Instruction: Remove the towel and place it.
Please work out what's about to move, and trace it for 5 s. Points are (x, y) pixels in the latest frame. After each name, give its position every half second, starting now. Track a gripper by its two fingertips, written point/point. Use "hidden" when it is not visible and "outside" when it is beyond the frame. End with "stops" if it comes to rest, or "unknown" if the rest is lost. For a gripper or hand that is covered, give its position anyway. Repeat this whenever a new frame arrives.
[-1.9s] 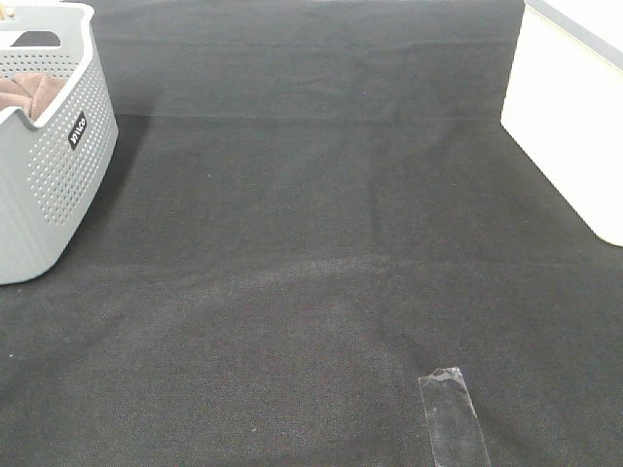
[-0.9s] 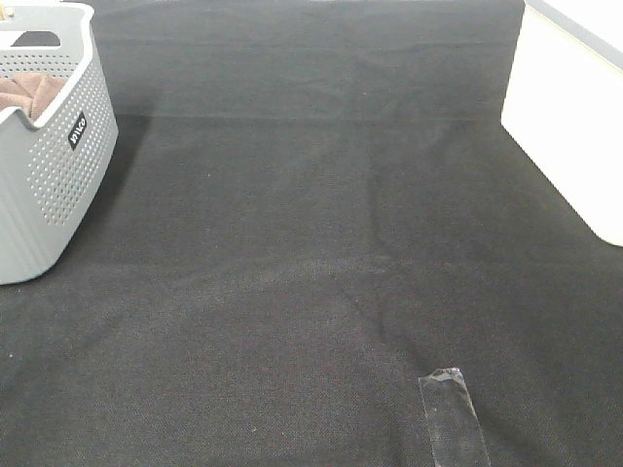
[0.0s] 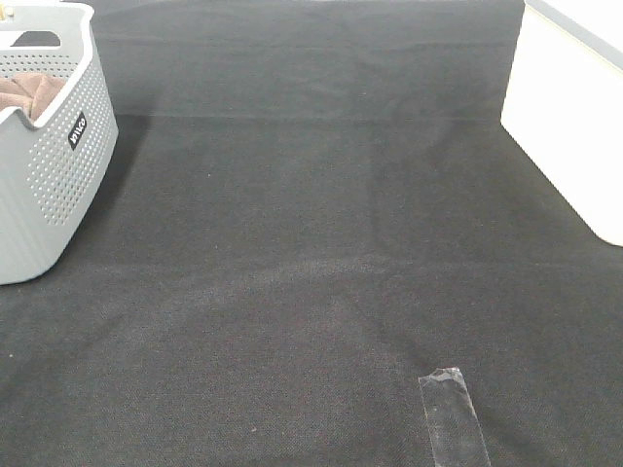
brown towel: (27, 95) (27, 95) (27, 95) (27, 95) (27, 95) (27, 95) (27, 95) (27, 95) (27, 95) (27, 92) (27, 77)

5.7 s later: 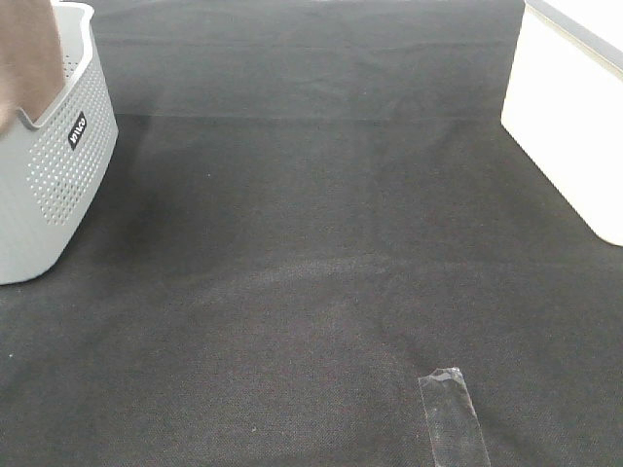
brown towel: (27, 56) (104, 68) (148, 88) (171, 87) (180, 83) (186, 86) (200, 99) (226, 66) (282, 71) (375, 102) (339, 95)
right gripper: outside outside (454, 121)/(506, 74) (336, 112)/(372, 72) (230, 105)/(268, 66) (223, 113)/(233, 103) (242, 117)/(246, 109) (316, 63)/(319, 58) outside outside outside

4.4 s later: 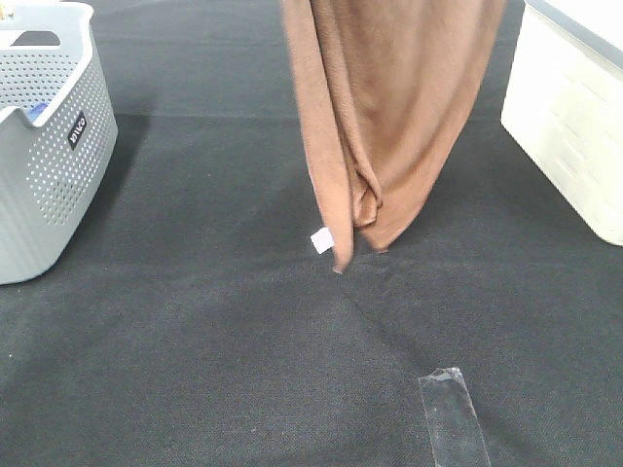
brown towel: (386, 103) (338, 99) (345, 79) (314, 76) (294, 70) (320, 71) (344, 80) (345, 75) (351, 75) (335, 81) (330, 186)
left gripper: outside outside outside outside outside outside outside outside outside (127, 15)/(130, 12) (85, 191)/(86, 193)

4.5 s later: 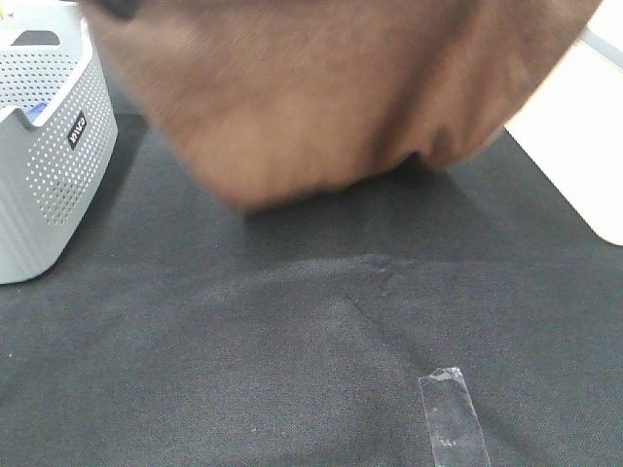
brown towel: (334, 82) (329, 194) (325, 306) (328, 327) (332, 334) (338, 335) stops
left gripper: (127, 15)/(130, 12) (82, 204)/(83, 206) (37, 393)/(36, 400) outside outside outside outside outside outside (86, 271)/(167, 285) (132, 182)/(199, 186)
right gripper: outside outside outside outside outside outside outside outside (570, 423)/(619, 426) (557, 230)/(607, 228) (486, 173)/(540, 184)

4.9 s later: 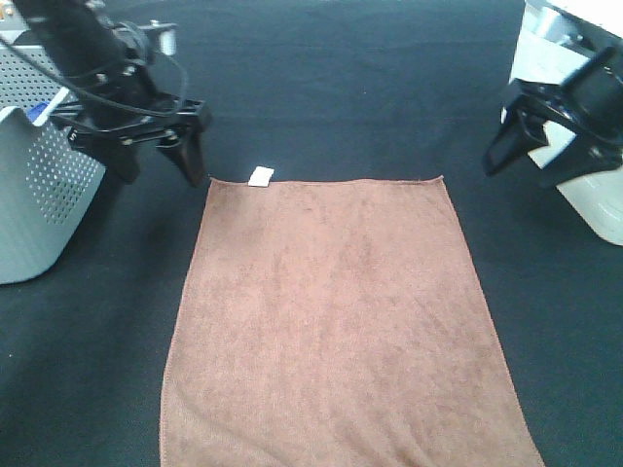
left gripper: (129, 181)/(197, 185) (150, 188)/(211, 190) (170, 194)/(226, 196) (198, 204)/(251, 206) (202, 206)/(248, 211) (229, 208)/(235, 209) (235, 205)/(240, 206) (238, 199)/(243, 200) (239, 191)/(244, 192) stops
right gripper: (489, 172)/(543, 184) (469, 179)/(519, 188) (450, 186)/(495, 193) (415, 193)/(455, 194) (424, 197)/(451, 192) (432, 197)/(437, 195) (432, 197)/(437, 195) (433, 194)/(438, 192) stops

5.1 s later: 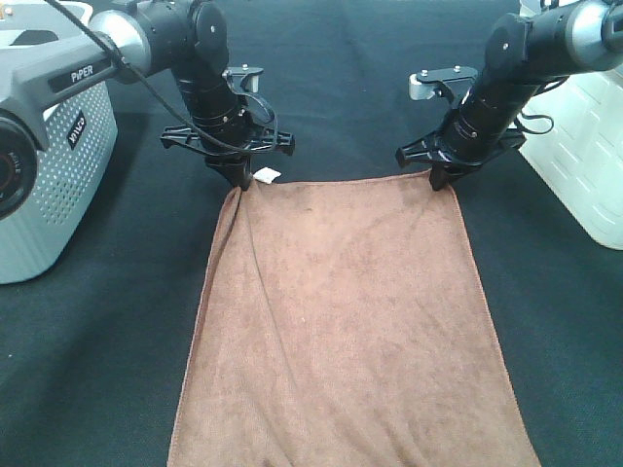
brown towel: (345, 336) (345, 336) (345, 336) (345, 329) (344, 305) (341, 299) (340, 297) (340, 304) (340, 310) stops
left gripper: (241, 189)/(246, 190) (242, 189)/(247, 190) (242, 189)/(247, 190) (238, 181)/(243, 182) (222, 139)/(227, 140) (234, 93)/(239, 92) (240, 87)/(246, 85) (248, 105)/(253, 103) (248, 115)/(255, 114) (218, 99)/(247, 103) (176, 69)/(235, 80)
right gripper: (434, 190)/(439, 188) (431, 192)/(436, 190) (428, 192)/(433, 190) (426, 167)/(431, 165) (425, 110)/(430, 109) (421, 94)/(426, 93) (423, 99)/(428, 97) (416, 105)/(421, 104) (407, 112)/(418, 112) (414, 97)/(443, 95) (430, 70)/(478, 66)

